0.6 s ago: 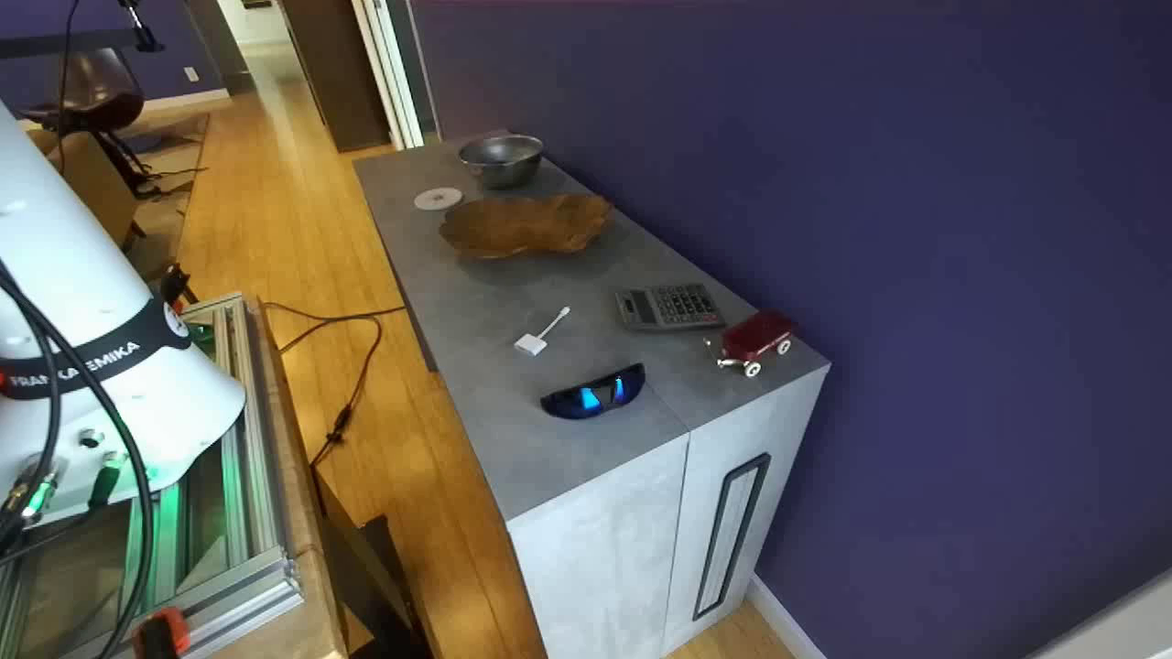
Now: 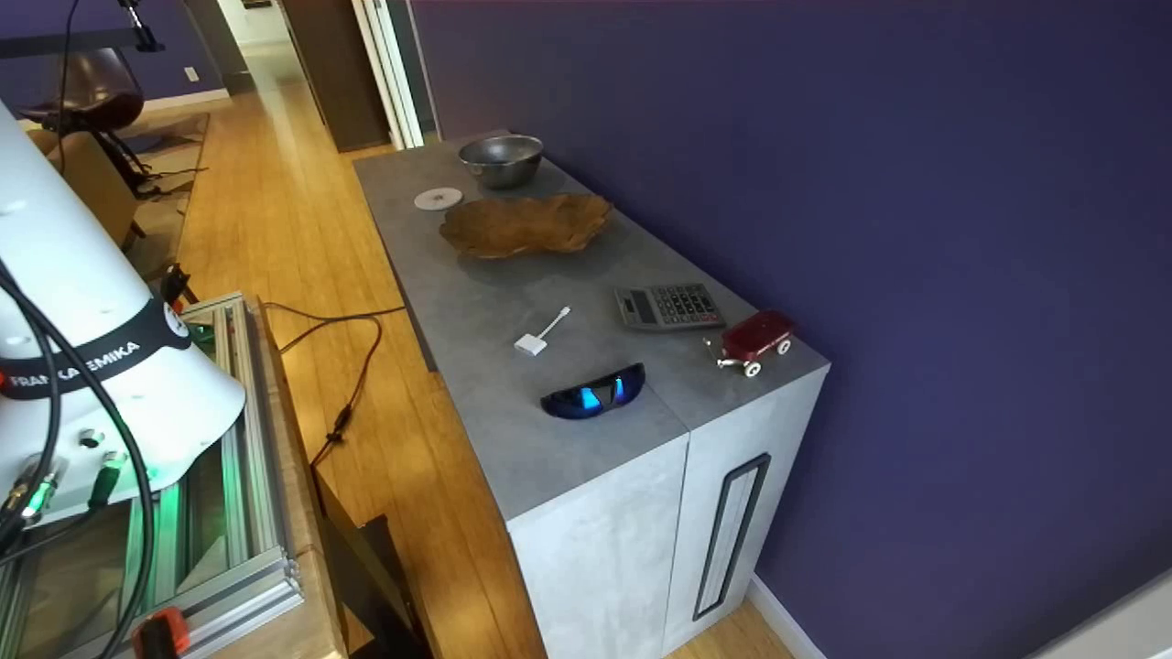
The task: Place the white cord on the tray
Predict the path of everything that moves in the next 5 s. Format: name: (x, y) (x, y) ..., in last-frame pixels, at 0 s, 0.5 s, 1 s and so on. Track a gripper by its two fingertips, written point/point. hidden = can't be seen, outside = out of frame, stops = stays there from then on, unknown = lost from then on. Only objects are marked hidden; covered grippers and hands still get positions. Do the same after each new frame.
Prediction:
gripper: outside outside outside outside (460, 110)/(433, 86) (475, 180)/(449, 157) (534, 224)/(504, 191) (558, 299)/(526, 268) (548, 315)/(508, 288) (559, 306)/(512, 293) (553, 324)/(507, 310)

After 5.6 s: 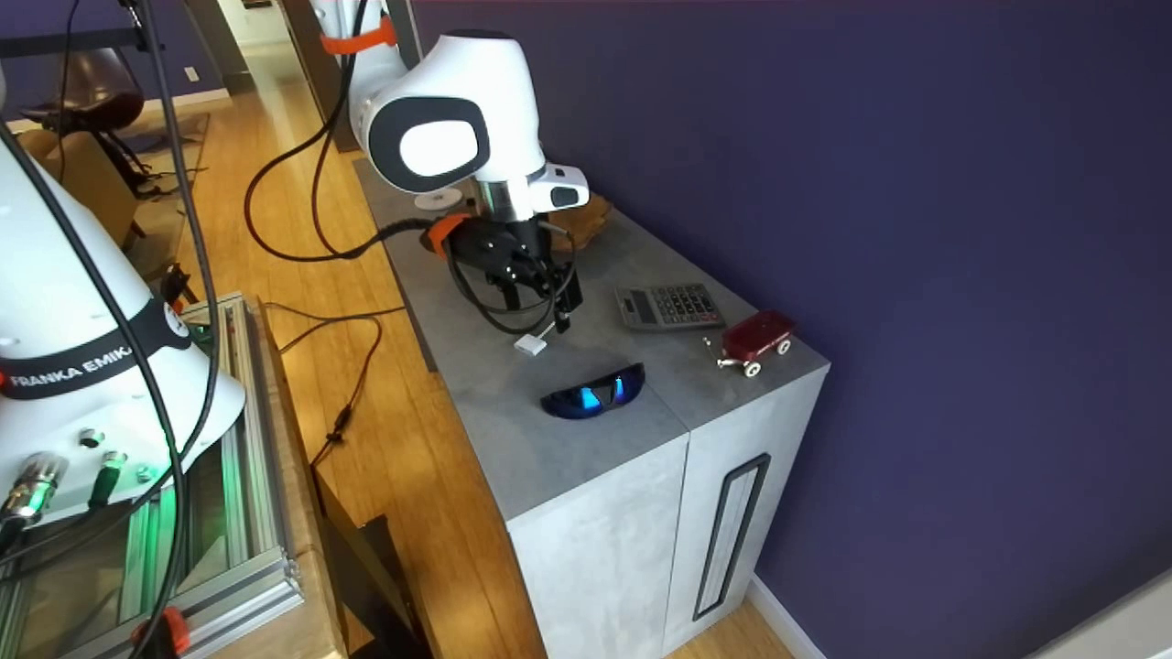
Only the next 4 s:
white adapter cord: (540, 333) (540, 333) (540, 333) (538, 309) (522, 260) (495, 220) (485, 196) (488, 191) (493, 209)
gripper: (563, 329)/(518, 312) (560, 341)/(522, 325) (551, 338)/(538, 332) (543, 330)/(540, 329) (520, 248)/(517, 247) (501, 229)/(499, 229) (480, 194)/(477, 193) (492, 191)/(489, 191) (490, 219)/(485, 219)

